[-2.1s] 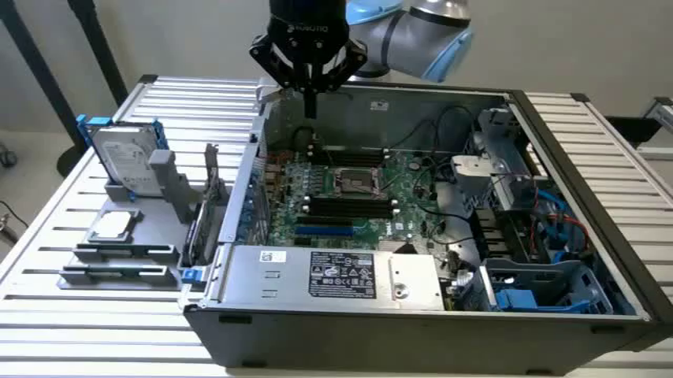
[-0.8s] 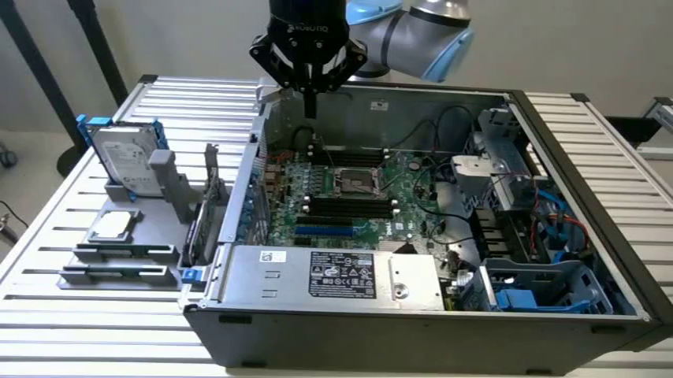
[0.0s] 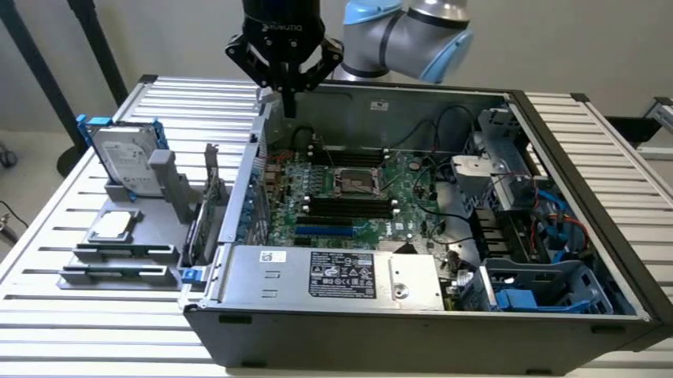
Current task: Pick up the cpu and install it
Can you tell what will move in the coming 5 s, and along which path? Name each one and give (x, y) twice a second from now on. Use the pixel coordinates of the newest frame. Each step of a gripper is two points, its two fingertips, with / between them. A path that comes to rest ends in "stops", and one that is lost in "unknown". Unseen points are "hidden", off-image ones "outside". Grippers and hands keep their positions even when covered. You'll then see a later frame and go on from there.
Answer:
gripper: (293, 116)/(292, 116) (275, 115)/(275, 115) (257, 116)/(257, 116) (239, 116)/(239, 116) (222, 117)/(221, 117) (204, 119)/(204, 119) (187, 120)/(186, 120) (170, 122)/(169, 122) (153, 125)/(153, 125) (137, 129)/(136, 129) (121, 132)/(120, 132)

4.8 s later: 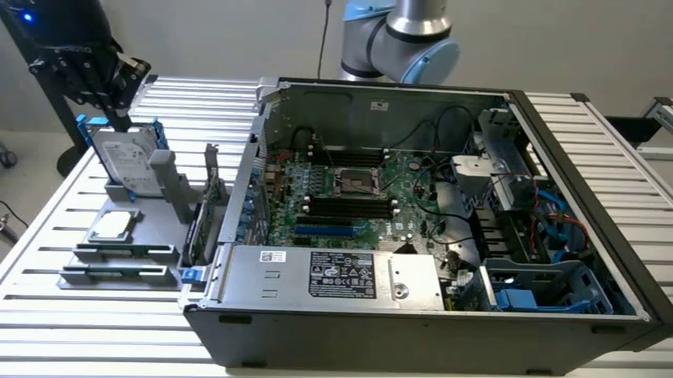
gripper: (127, 131)/(127, 131) (111, 133)/(110, 133) (92, 135)/(92, 135) (79, 136)/(79, 136) (74, 136)/(74, 136) stops

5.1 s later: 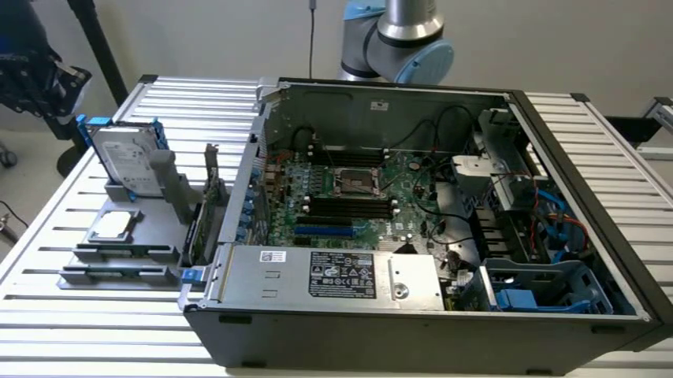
gripper: (70, 139)/(70, 139) (75, 140)/(71, 140) (88, 143)/(65, 143) (97, 148)/(60, 147) (101, 153)/(63, 152) (103, 158)/(66, 158) (105, 164)/(68, 163) (110, 169)/(68, 168) (112, 175)/(70, 174) (114, 180)/(73, 180) (115, 187)/(74, 186)

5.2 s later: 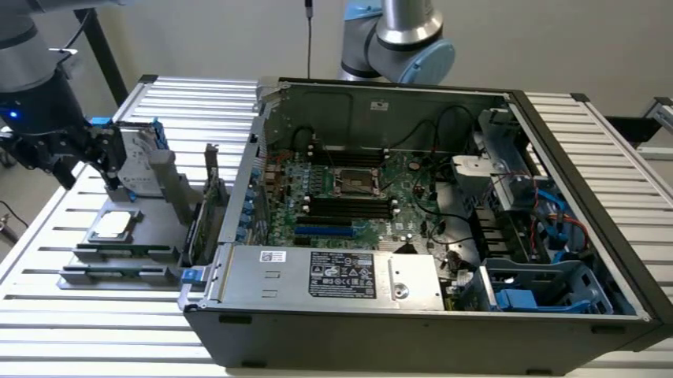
gripper: (116, 189)/(75, 189) (116, 197)/(76, 197) (117, 204)/(77, 204) (120, 209)/(80, 209) (123, 213)/(83, 213) (125, 217)/(86, 217) (128, 221)/(89, 221) (130, 224)/(92, 224) stops

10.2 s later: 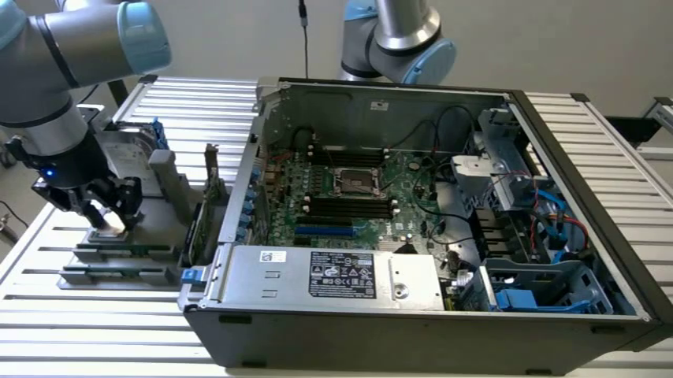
silver square CPU: (114, 224) (109, 218) (104, 212) (100, 206) (94, 197) (90, 186) (88, 174) (91, 163) (99, 152) (111, 140) (123, 129)
gripper: (131, 227)/(102, 227) (129, 225)/(100, 225) (125, 219)/(96, 219) (120, 210)/(89, 209) (115, 200)/(83, 199) (111, 189)/(79, 188) (109, 178)/(76, 177) (114, 166)/(79, 165) (124, 153)/(88, 152) (135, 140)/(98, 138) (149, 130)/(111, 128)

